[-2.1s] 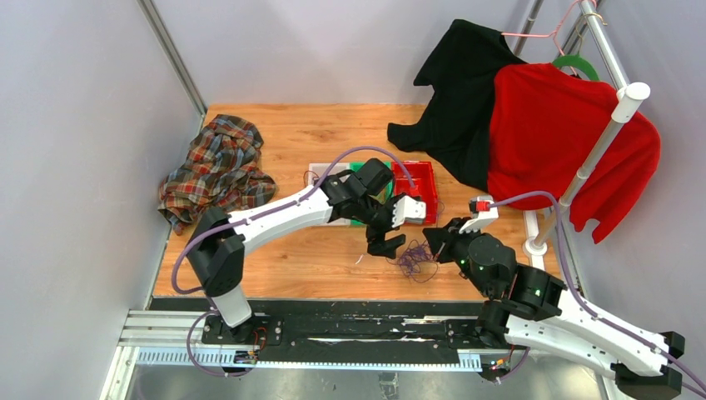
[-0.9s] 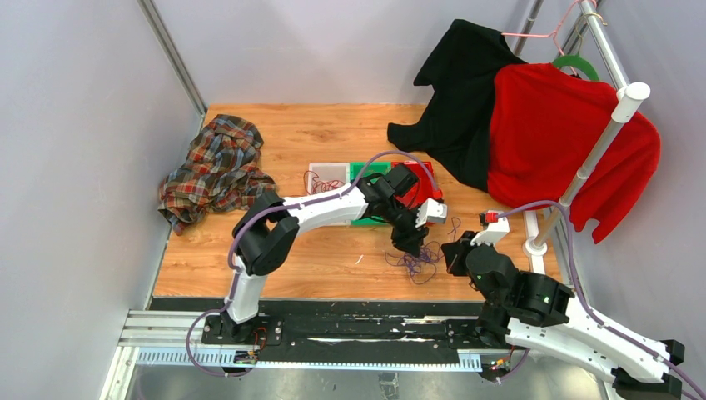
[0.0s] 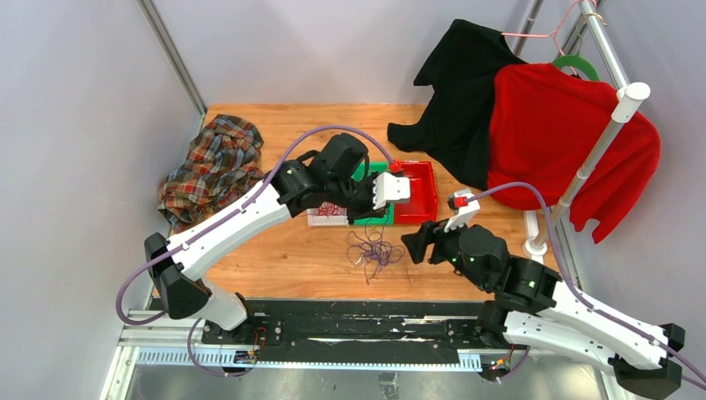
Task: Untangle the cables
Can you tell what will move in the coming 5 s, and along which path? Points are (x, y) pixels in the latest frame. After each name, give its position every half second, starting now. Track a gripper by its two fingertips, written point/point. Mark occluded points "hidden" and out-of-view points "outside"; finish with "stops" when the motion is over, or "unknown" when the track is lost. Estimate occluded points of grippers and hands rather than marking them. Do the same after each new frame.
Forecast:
thin purple cable: (374, 250) (370, 251) (359, 238) (387, 182) (384, 161) (379, 155) (370, 126) (346, 86) (368, 86) (353, 74) (259, 85)
thin purple cable: (377, 253) (374, 254) (350, 264) (368, 270) (380, 274) (372, 277) (362, 277) (362, 270) (361, 260) (365, 259) (356, 268)
thin purple cable: (374, 257) (370, 259) (348, 270) (358, 285) (368, 287) (371, 289) (365, 287) (368, 288) (364, 278) (368, 274) (381, 278)
robot's left gripper: (384, 216)/(384, 216) (384, 210)/(384, 210) (385, 158)/(385, 158) (376, 96)/(376, 96) (381, 87)/(381, 87) (379, 75)/(379, 75) (354, 32)/(354, 32) outside outside outside outside
robot's right gripper: (403, 236)/(425, 229) (364, 225)/(385, 213) (360, 241)/(375, 233) (385, 258)/(394, 255) (388, 233)/(409, 223) (362, 239)/(382, 221) (351, 249)/(365, 237) (378, 261)/(397, 249) (351, 239)/(370, 222) (365, 256)/(372, 251) (403, 265)/(404, 265)

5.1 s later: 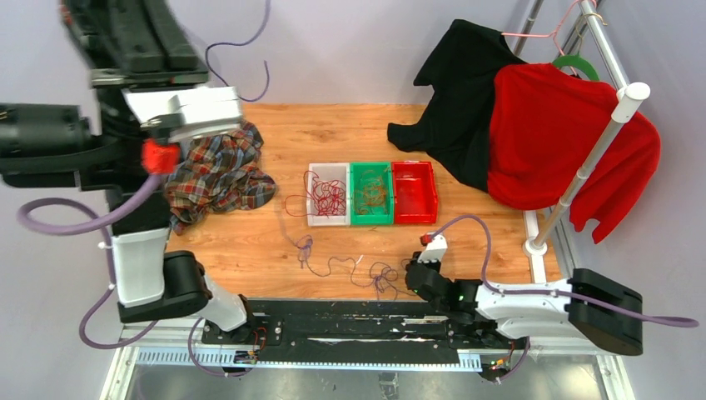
thin purple cable: (248, 86) (237, 84) (268, 86) (295, 88) (287, 85) (267, 81) (195, 63) (128, 71) (337, 98) (436, 118) (436, 118)
thin purple cable: (355, 270) (348, 268) (344, 266) (340, 265) (334, 264) (339, 266) (375, 263) (409, 262) (415, 262) (425, 264) (428, 265)
thin purple cable: (383, 278) (373, 282) (361, 284) (350, 285) (344, 284) (344, 283) (368, 279) (398, 275) (404, 276) (413, 278) (416, 280)
robot's left gripper: outside outside outside outside outside outside outside outside (314, 33)/(314, 33) (428, 58)/(428, 58) (443, 47)/(443, 47)
robot's right gripper: (407, 265)/(407, 265) (399, 243)/(416, 240) (331, 266)/(343, 246) (312, 258)/(328, 240) (295, 256)/(308, 239) (312, 245)/(312, 245) (393, 236)/(394, 236) (428, 238)/(429, 238) (431, 238)/(432, 238) (443, 242)/(444, 242) (448, 247)/(448, 247)

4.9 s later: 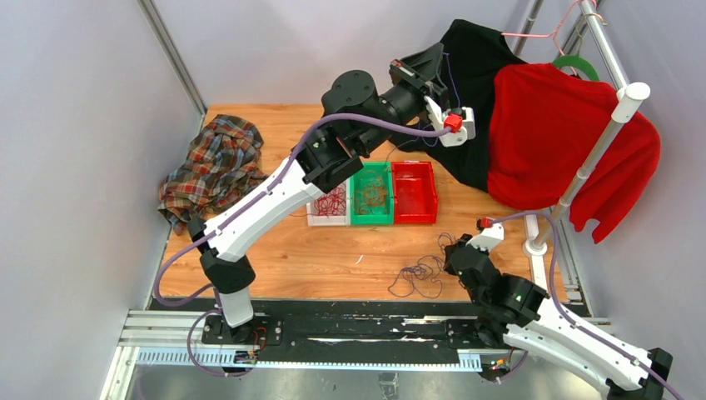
thin purple cable: (436, 118) (439, 113) (456, 132) (453, 124) (457, 111) (454, 130) (434, 159) (416, 186) (413, 197) stops
thin purple cable: (428, 265) (428, 265) (431, 266) (433, 266) (434, 266) (435, 266) (436, 267) (437, 268) (439, 268) (440, 269) (443, 264)
thin purple cable: (416, 280) (416, 280) (417, 280) (419, 281) (419, 281) (420, 281) (421, 281) (422, 282) (425, 283) (426, 283) (432, 283)
robot's left gripper: (443, 48)/(443, 48) (438, 25)/(438, 25) (460, 68)/(460, 68) (453, 53)/(453, 53) (459, 14)/(459, 14) (465, 44)/(465, 44) (435, 88)/(435, 88) (415, 133)/(415, 133) (414, 159)/(414, 159) (422, 167)/(422, 171) (415, 172)/(411, 203)
robot's right gripper: (448, 247)/(448, 247) (449, 248)/(449, 248) (451, 248)/(452, 248) (453, 249)/(454, 249) (454, 250)/(454, 250) (456, 252)/(457, 252) (457, 252)/(457, 252) (457, 252)/(458, 252) (461, 254)/(462, 254) (463, 254)/(464, 254) (461, 244)/(461, 244)

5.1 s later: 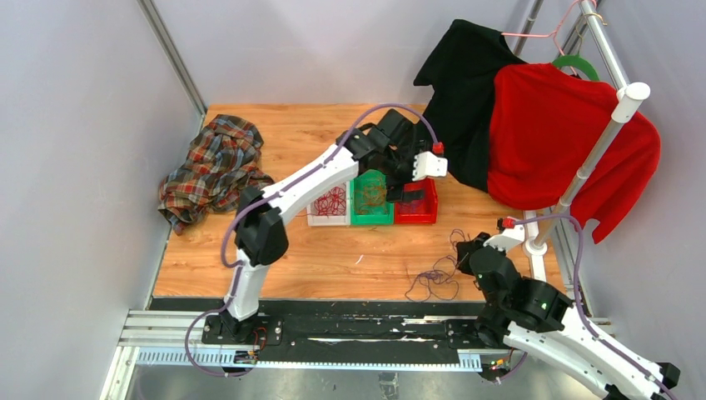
thin purple cable: (443, 263) (434, 250) (422, 250) (417, 243) (416, 232) (421, 204) (435, 172) (428, 184) (416, 195) stops
thin purple cable: (432, 283) (432, 265) (422, 265) (415, 258) (413, 261) (426, 269) stops
robot's left gripper: (416, 171)/(412, 202) (425, 208)/(420, 243) (422, 211)/(425, 236) (416, 215)/(416, 215) (415, 199)/(415, 199) (427, 153)/(427, 153) (441, 121)/(441, 121) (433, 147)/(433, 147) (416, 165)/(416, 165) (411, 174)/(412, 186) (409, 162)/(409, 193)
robot's right gripper: (459, 243)/(460, 243) (437, 213)/(437, 213) (425, 211)/(425, 211) (420, 211)/(421, 211) (430, 222)/(436, 221) (416, 218)/(437, 213) (413, 210)/(436, 205) (442, 215)/(465, 214) (455, 213)/(479, 217) (464, 215)/(487, 220) (470, 213)/(494, 220)

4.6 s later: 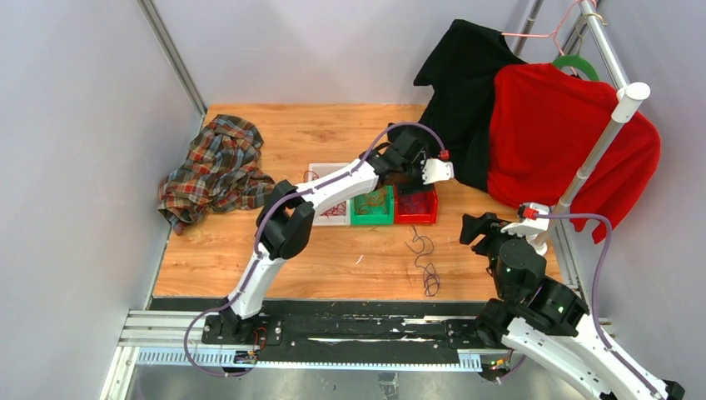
thin purple cable: (426, 265) (426, 265) (426, 265) (426, 265) (425, 264) (435, 207) (443, 157) (437, 170) (415, 191) stops
robot's left gripper: (411, 171)/(413, 189) (409, 177)/(405, 210) (418, 237)/(400, 264) (435, 261)/(412, 280) (426, 277)/(426, 277) (429, 215)/(429, 215) (438, 148)/(438, 148) (438, 157)/(438, 157) (414, 181)/(414, 181) (414, 159)/(409, 190) (304, 103)/(327, 126)
robot's right gripper: (466, 214)/(489, 220) (472, 214)/(496, 222) (479, 217)/(503, 227) (481, 217)/(505, 228) (481, 220)/(502, 230) (485, 219)/(502, 227) (485, 219)/(502, 227) (485, 219)/(501, 227) (482, 219)/(499, 227) (462, 217)/(488, 226) (440, 202)/(465, 206)

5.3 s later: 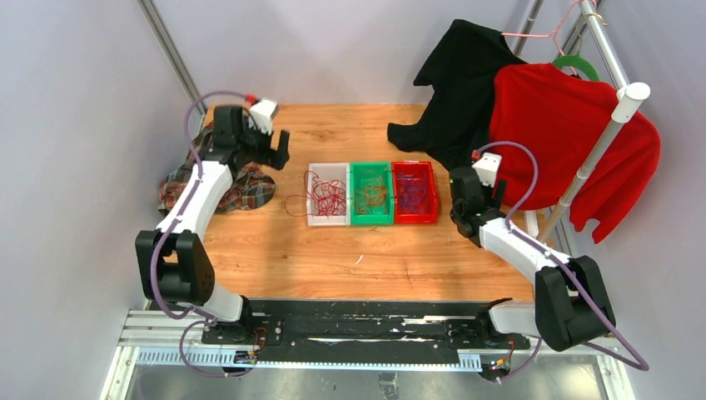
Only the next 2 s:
robot's left gripper: (263, 146)/(289, 157) (260, 196)/(286, 202) (251, 207)/(279, 211) (248, 194)/(278, 199) (249, 189)/(278, 194)
robot's right gripper: (470, 191)/(494, 197) (483, 211)/(508, 216) (475, 202)/(500, 205) (468, 204)/(494, 205) (467, 204)/(493, 205)

